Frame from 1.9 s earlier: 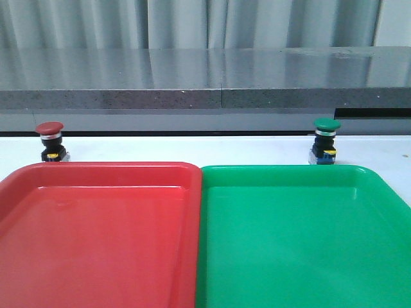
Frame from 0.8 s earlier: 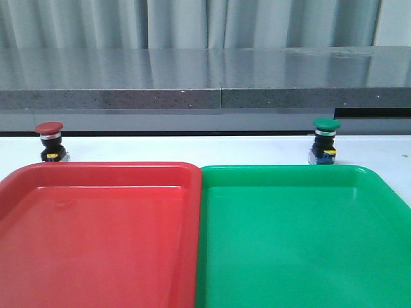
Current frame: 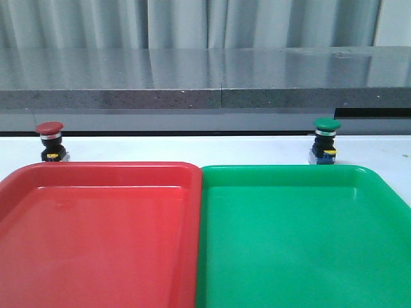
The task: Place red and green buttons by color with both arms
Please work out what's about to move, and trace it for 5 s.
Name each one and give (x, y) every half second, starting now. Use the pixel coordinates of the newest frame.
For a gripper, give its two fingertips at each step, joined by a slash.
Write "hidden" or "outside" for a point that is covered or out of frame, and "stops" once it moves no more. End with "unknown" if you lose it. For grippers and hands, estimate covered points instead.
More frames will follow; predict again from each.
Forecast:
red push button: (53, 144) (53, 144) (53, 144) (53, 144) (53, 144) (53, 144) (52, 144) (49, 128) (48, 108) (57, 142) (62, 188)
robot's left gripper: outside outside outside/(13, 78) (31, 115)/(72, 110) (47, 146)/(85, 142) (57, 163)/(93, 160) (67, 167)/(90, 164) (69, 166)/(88, 164) (69, 105)/(89, 103) (80, 139)/(103, 137) (86, 217)/(111, 216)

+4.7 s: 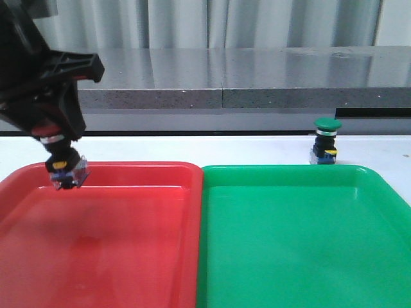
red push button: (60, 156) (62, 201) (58, 210) (54, 211) stops
robot's left gripper: (81, 179)/(105, 176) (84, 221)/(109, 220) (79, 230)/(108, 228) (76, 231)/(110, 229) (68, 233)/(114, 231) (57, 171)/(103, 167) (35, 124)/(40, 124) outside outside outside outside

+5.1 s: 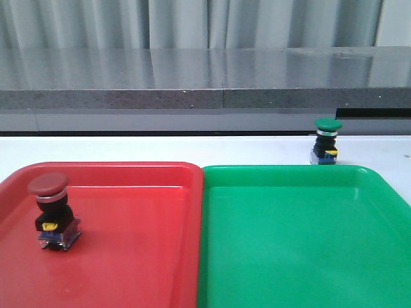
robot's right gripper: outside outside outside outside outside outside outside (369, 47)/(407, 47) (321, 97)/(358, 99) (310, 130)/(345, 132) (315, 131)/(339, 132)

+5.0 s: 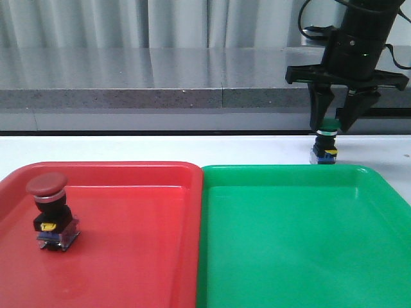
green push button: (325, 143) (328, 103) (321, 105) (294, 172) (288, 189) (287, 192) (287, 194) stops
robot's right gripper: (315, 131)/(339, 132) (318, 85)/(344, 87) (305, 77)/(335, 80) (277, 163)/(310, 167) (271, 175)/(307, 178) (267, 178)/(318, 182) (304, 96)/(353, 101) outside outside outside outside

